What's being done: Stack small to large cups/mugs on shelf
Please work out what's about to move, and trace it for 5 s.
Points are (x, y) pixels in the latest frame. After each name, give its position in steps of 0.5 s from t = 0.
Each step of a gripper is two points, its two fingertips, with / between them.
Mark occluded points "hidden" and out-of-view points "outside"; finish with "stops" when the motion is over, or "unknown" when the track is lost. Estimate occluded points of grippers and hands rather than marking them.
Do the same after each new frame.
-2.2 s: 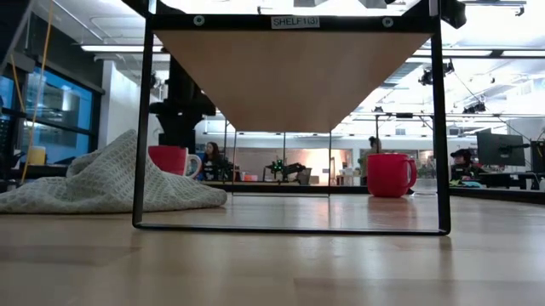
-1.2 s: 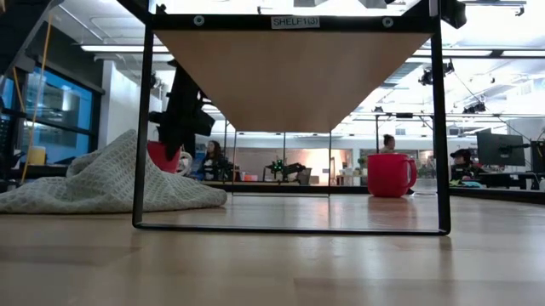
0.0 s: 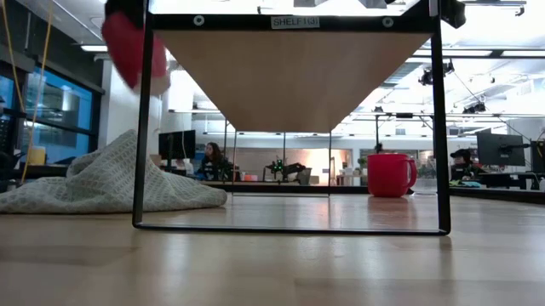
robot's left gripper: (138, 36)/(138, 36) outside (240, 37)/(240, 37) (242, 45)/(242, 45) (244, 48)/(243, 44) (255, 21)/(256, 10) outside outside outside outside outside
robot's right gripper: (382, 17)/(390, 36) (382, 17)/(390, 36) (381, 15)/(389, 35) (381, 14)/(389, 35) (381, 14)/(389, 35) (381, 14)/(389, 35) (365, 28)/(372, 47) (307, 65)/(308, 66) (290, 76)/(290, 76) (282, 63)/(282, 63) (278, 59)/(278, 59)

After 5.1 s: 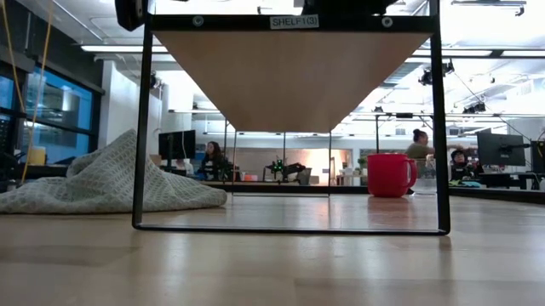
robot's left gripper: outside outside (186, 3)/(186, 3) (185, 4)/(185, 4) (183, 1)/(183, 1) outside outside outside outside outside outside
robot's right gripper: (275, 62)/(275, 62) (265, 60)/(265, 60) (253, 67)/(253, 67) (255, 75)/(255, 75) (281, 62)/(281, 62) (267, 73)/(267, 73) (266, 77)/(266, 77) (268, 61)/(268, 61) (314, 12)/(314, 12) outside outside

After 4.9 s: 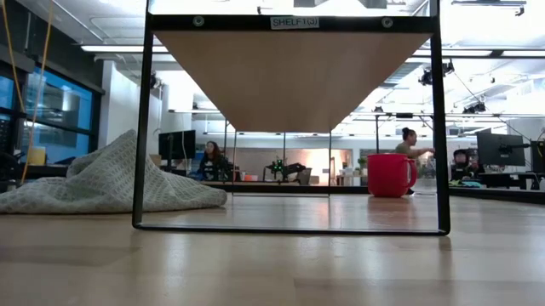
dark green mug: hidden hidden hidden hidden hidden hidden hidden hidden hidden (321, 8) (333, 31)
robot's right gripper: outside outside outside outside outside outside outside outside outside outside (357, 39)/(359, 41)

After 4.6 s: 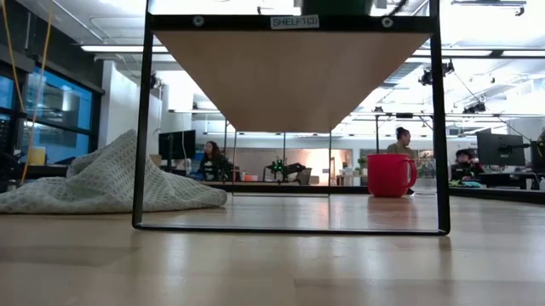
dark green mug: (336, 12) (332, 36) hidden hidden hidden hidden hidden hidden hidden hidden hidden
robot's right gripper: outside (359, 45)/(362, 46) (348, 55)/(350, 57) (332, 58)/(339, 61) (322, 55)/(334, 62) (327, 60)/(344, 69) (335, 40)/(351, 50) (388, 15)/(398, 27) (452, 45)/(460, 59) outside/(405, 5) outside

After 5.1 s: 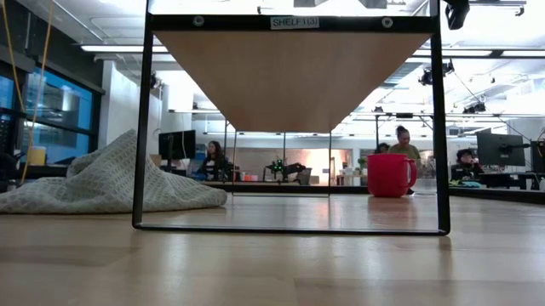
robot's right gripper: outside outside/(400, 1) (423, 6)/(416, 31) outside outside outside outside outside outside outside (343, 28)/(343, 28)

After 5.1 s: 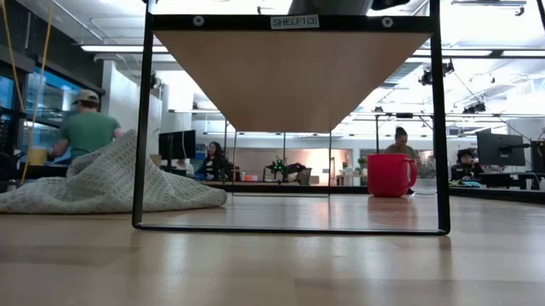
gray mug: (329, 9) (328, 12) (323, 19) (317, 26) (316, 27) (316, 27) (316, 27) (316, 27) (302, 26) (288, 24) (288, 24)
robot's right gripper: (347, 38)/(347, 38) (344, 51)/(344, 51) (342, 61)/(342, 61) (336, 61)/(344, 65) (324, 54)/(335, 61) (331, 9)/(338, 18) (397, 45)/(397, 46) (355, 82)/(355, 82) (328, 71)/(328, 71) (320, 61)/(320, 61) (335, 50)/(335, 50)

